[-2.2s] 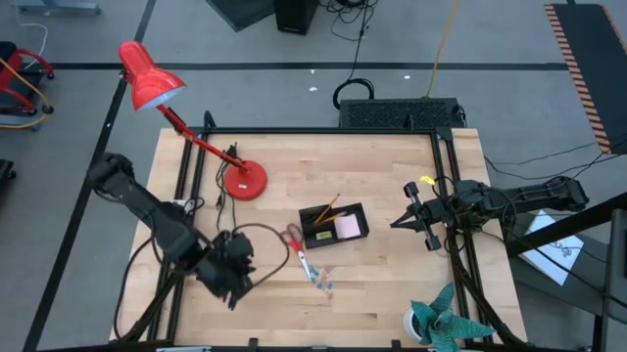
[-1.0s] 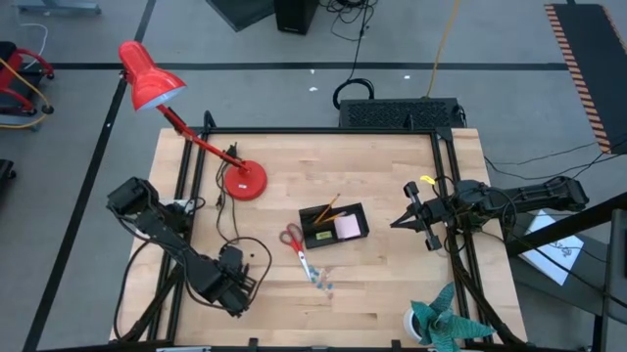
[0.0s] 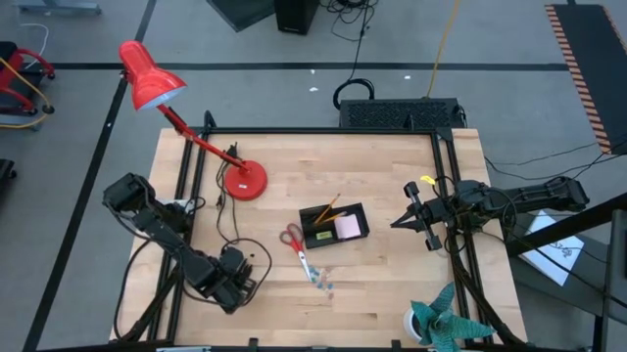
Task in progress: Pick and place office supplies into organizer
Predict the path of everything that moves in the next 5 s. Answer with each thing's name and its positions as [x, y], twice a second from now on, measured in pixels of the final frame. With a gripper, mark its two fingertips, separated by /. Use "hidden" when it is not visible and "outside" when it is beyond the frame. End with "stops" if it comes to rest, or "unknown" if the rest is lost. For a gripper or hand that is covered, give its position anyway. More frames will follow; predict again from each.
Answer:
orange pencil: hidden hidden [265, 236] [291, 210] [313, 205] [322, 209] [324, 211] stops
robot's left gripper: [235, 275]/[237, 276] [245, 261]/[246, 262] [275, 228]/[276, 230] [302, 198]/[304, 201] [318, 200]/[320, 203] [323, 207]/[325, 210] [323, 211]/[325, 214] [323, 209]/[327, 216] [285, 221]/[288, 228] [251, 274]/[255, 280] [240, 282]/[245, 287]

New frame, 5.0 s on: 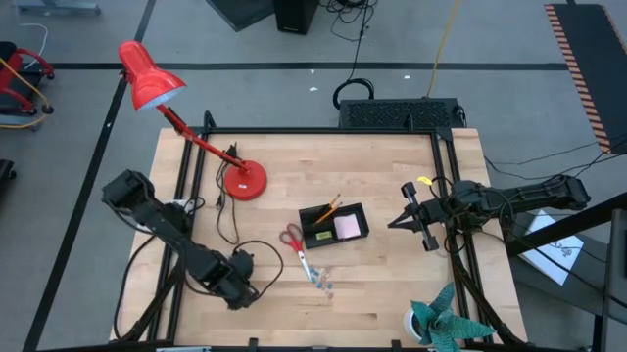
black pen: hidden hidden [239, 287] [239, 287] [239, 287] [239, 287] [239, 287] [243, 282] [254, 266] [283, 233] [305, 198]
robot's left gripper: [240, 282]/[245, 287] [236, 278]/[241, 283] [239, 282]/[244, 287] [240, 282]/[245, 287] [237, 277]/[242, 282] [237, 276]/[243, 281] [240, 281]/[245, 286] [243, 282]/[244, 283] [259, 262]/[260, 264] [295, 222]/[297, 224] [312, 189]/[314, 191]

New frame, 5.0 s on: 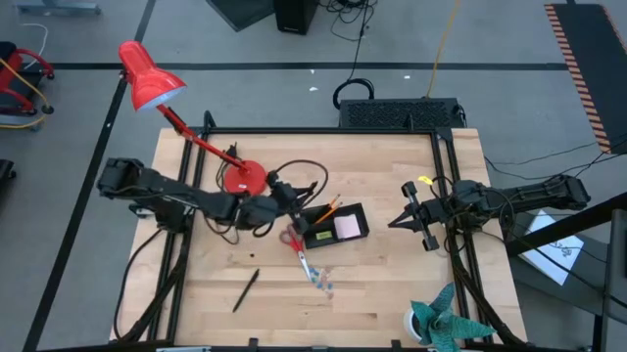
black pen: [305, 198] [315, 198] [314, 197] [311, 211] [316, 214] [318, 216] [320, 219] [320, 219] [320, 219] [320, 215] [320, 208]
robot's left gripper: [312, 189]/[314, 191] [323, 189]/[325, 191] [324, 188]/[325, 191] [316, 201]/[318, 204] [322, 209]/[324, 212] [324, 212]/[326, 216] [325, 206]/[330, 219] [312, 222]/[315, 232] [321, 246]/[322, 249] [316, 226]/[317, 229] [317, 225]/[318, 228]

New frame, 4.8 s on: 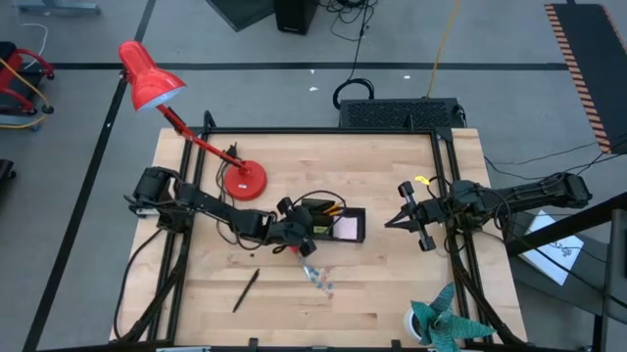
black pen: [246, 290] [246, 290] [246, 290] hidden hidden hidden hidden [271, 270] [305, 214] [323, 203] [328, 206]
robot's left gripper: [316, 219]/[317, 222] [316, 240]/[316, 243] [262, 286]/[263, 289] [248, 294]/[250, 298] [244, 283]/[252, 294] [244, 282]/[252, 292] [249, 283]/[253, 287] [276, 265]/[278, 268] [313, 206]/[315, 210] [328, 194]/[330, 197] [328, 199]/[330, 202]

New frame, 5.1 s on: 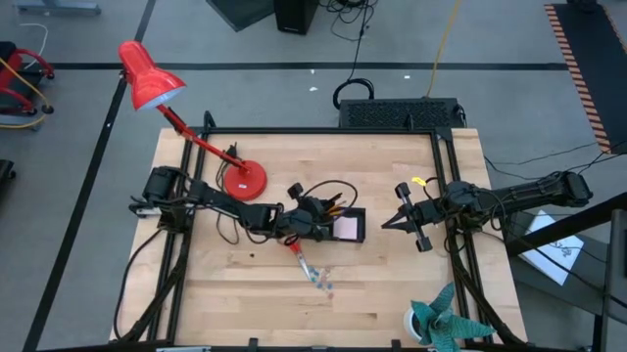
robot's left gripper: [329, 200]/[330, 202] [327, 199]/[331, 206] [304, 198]/[308, 206] [275, 230]/[275, 231] [275, 242]/[275, 242] [278, 233]/[278, 233] [279, 225]/[279, 228] stops
robot's right gripper: [382, 227]/[382, 227] [382, 227]/[382, 227] [382, 227]/[382, 227] [374, 213]/[374, 212] [362, 205]/[361, 202] [353, 236]/[350, 229] [338, 257]/[335, 247] [338, 278]/[334, 270] [328, 276]/[324, 269] [331, 271]/[327, 264] [331, 271]/[326, 264]

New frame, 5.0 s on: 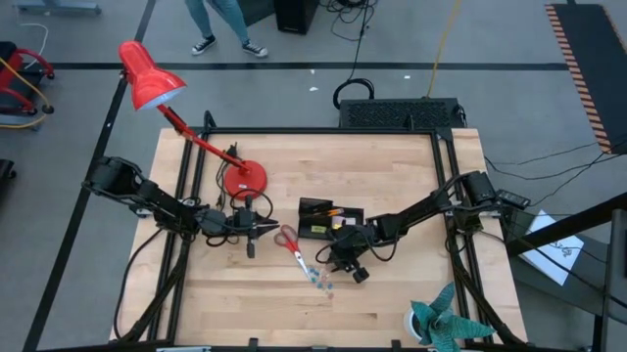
small pink clip: [328, 270] [325, 270] [324, 271] [317, 269] [305, 244] hidden hidden hidden hidden hidden hidden
robot's left gripper: [280, 223]/[280, 226] [280, 223]/[280, 226] [280, 223]/[280, 226] [280, 223]/[280, 226] [279, 224]/[280, 227] [279, 224]/[280, 227] [279, 224]/[280, 227] [279, 224]/[280, 227] [278, 203]/[280, 205] [288, 188]/[289, 191] [293, 203]/[294, 206]
robot's right gripper: [331, 271]/[326, 264] [329, 273]/[326, 267] [327, 273]/[326, 270] [320, 270]/[318, 267] [311, 243]/[310, 241] [312, 231]/[311, 228] [314, 232]/[313, 229] [312, 233]/[311, 226] [311, 234]/[310, 229] [322, 244]/[322, 244] [325, 240]/[325, 240]

